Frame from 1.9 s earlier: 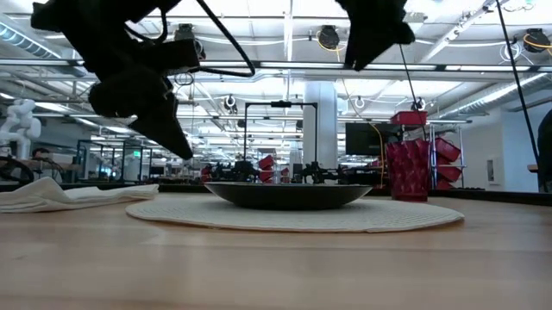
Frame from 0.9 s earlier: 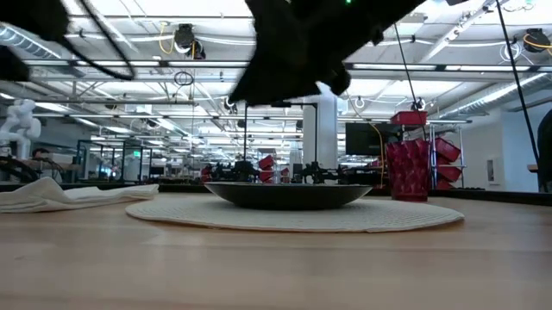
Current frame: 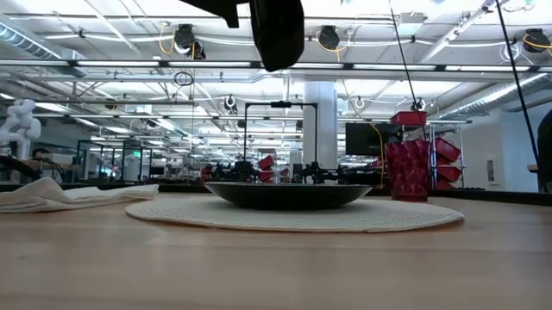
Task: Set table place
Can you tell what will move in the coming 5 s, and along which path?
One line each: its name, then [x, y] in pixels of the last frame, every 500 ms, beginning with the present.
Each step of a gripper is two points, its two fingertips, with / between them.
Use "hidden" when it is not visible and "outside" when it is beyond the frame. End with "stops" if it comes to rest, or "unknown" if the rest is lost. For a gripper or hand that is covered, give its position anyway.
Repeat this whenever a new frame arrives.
black plastic knife: hidden [17, 248] [13, 218] [13, 219] [26, 220] [116, 228] [116, 228] [118, 225] [131, 229] [139, 233] [141, 233]
robot's left gripper: outside outside outside outside outside [54, 178]/[46, 178] [88, 135]/[84, 136] [81, 188]/[78, 189] [84, 191]/[81, 192] [96, 213]/[94, 215] [109, 175]/[107, 176]
robot's right gripper: outside outside [40, 5]/[100, 48] [70, 59]/[119, 88] [81, 77]/[126, 100] [104, 119]/[144, 134] [124, 176]/[161, 179] [142, 238]/[178, 227] [211, 265]/[240, 248] [195, 250]/[228, 237] [195, 247]/[228, 236]

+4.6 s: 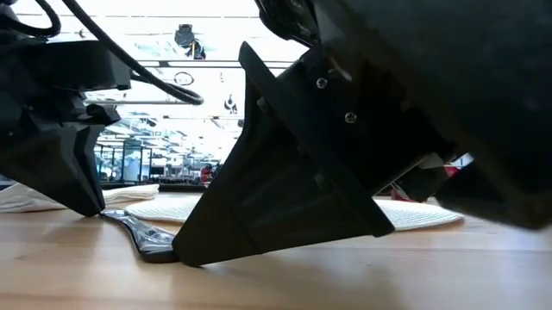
robot's left gripper: [92, 216]/[89, 217] [118, 177]/[115, 178] [87, 223]/[85, 225] [27, 213]/[23, 213] [105, 183]/[103, 184] [77, 230]/[76, 232] [46, 243]/[45, 244] [46, 245]/[45, 245] outside outside outside
robot's right gripper: [196, 249]/[228, 237] [194, 243]/[227, 232] [171, 242]/[211, 234] [175, 125]/[214, 148] [177, 181]/[217, 188] [167, 153]/[208, 162] [169, 233]/[215, 220] [174, 276]/[216, 250] [230, 258]/[259, 237] [285, 251]/[302, 229] [272, 253]/[287, 246]

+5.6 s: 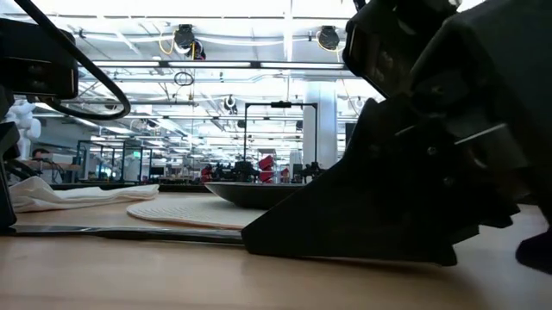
black plastic knife: [145, 234] [145, 234] [137, 234] [126, 232] [116, 230] [111, 210] [109, 190] [112, 177] [125, 176] [125, 171] [125, 154]
robot's left gripper: outside outside outside [93, 178]/[87, 176] [91, 270]/[43, 274] [95, 294]/[57, 303] [89, 276]/[89, 276] [152, 222]/[152, 222] [171, 211]/[171, 211] [171, 209]/[171, 209] [186, 187]/[186, 188]
robot's right gripper: [266, 287]/[276, 273] [269, 301]/[274, 286] [274, 307]/[278, 292] [252, 308]/[255, 285] [243, 305]/[243, 279] [233, 264]/[233, 241] [250, 235]/[248, 212] [256, 166]/[259, 161] [233, 150]/[242, 154] [240, 164]/[245, 163] [250, 173]/[253, 172]

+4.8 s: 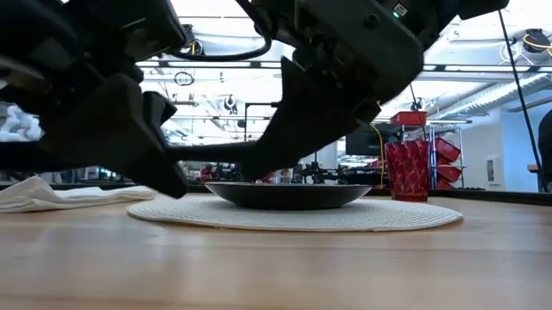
black plastic knife: [125, 155] [125, 152] [125, 153] [126, 154] [136, 155] [156, 140] [217, 121] [338, 125] [459, 129] [488, 144] [490, 163]
robot's left gripper: [182, 193]/[182, 193] [182, 191]/[182, 191] [180, 192]/[180, 192] [179, 192]/[179, 192] [185, 195]/[181, 195] [209, 125]/[203, 121] outside outside [162, 7]/[165, 3] stops
robot's right gripper: [247, 171]/[251, 171] [250, 173]/[253, 172] [247, 173]/[250, 173] [241, 167]/[242, 168] [241, 167]/[241, 167] [238, 163]/[239, 163] [247, 94]/[247, 94] [434, 107]/[434, 107] [516, 135]/[516, 135] outside outside

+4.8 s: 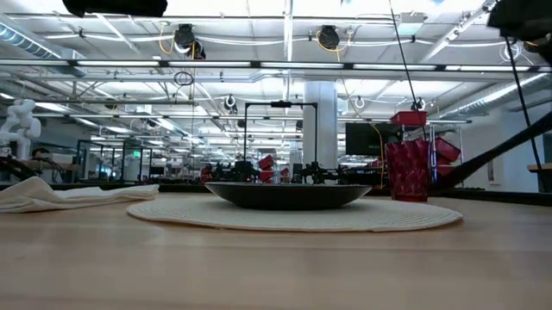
black plastic knife: [492, 155] [487, 175] [481, 195] [476, 200] [470, 196] [464, 195] [468, 204] [481, 212] stops
robot's left gripper: [166, 10]/[168, 5] [166, 10]/[168, 5] [166, 10]/[168, 5] [165, 11]/[168, 6] [165, 11]/[167, 6] [165, 11]/[167, 6] [165, 14]/[166, 8] [165, 14]/[166, 9] [169, 18]/[171, 13] [172, 22]/[174, 18] [172, 23]/[173, 19]
robot's right gripper: outside [544, 160]/[544, 160] [531, 202]/[533, 202] [530, 219]/[533, 219] [533, 218]/[537, 218] [503, 208]/[504, 208] [505, 211]/[507, 211] [502, 207]/[519, 210] [475, 188]/[490, 190] [429, 193]/[430, 193] [439, 210]/[439, 210]

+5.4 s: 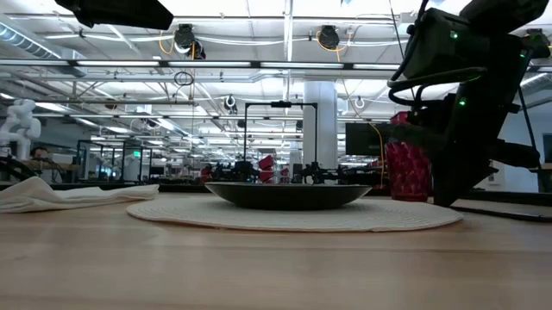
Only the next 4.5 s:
robot's left gripper: [172, 23]/[173, 19] [172, 23]/[173, 19] [171, 24]/[173, 19] [171, 24]/[173, 19] [171, 24]/[173, 19] [171, 24]/[173, 19] [167, 33]/[167, 28] [74, 111]/[61, 107] outside outside
robot's right gripper: [444, 213]/[444, 213] [447, 213]/[447, 213] [451, 208]/[452, 208] [463, 209]/[463, 209] [483, 214]/[483, 214] [491, 215]/[491, 215] [457, 182]/[457, 182] [360, 61]/[360, 61] [363, 75]/[363, 75] [355, 62]/[357, 62]

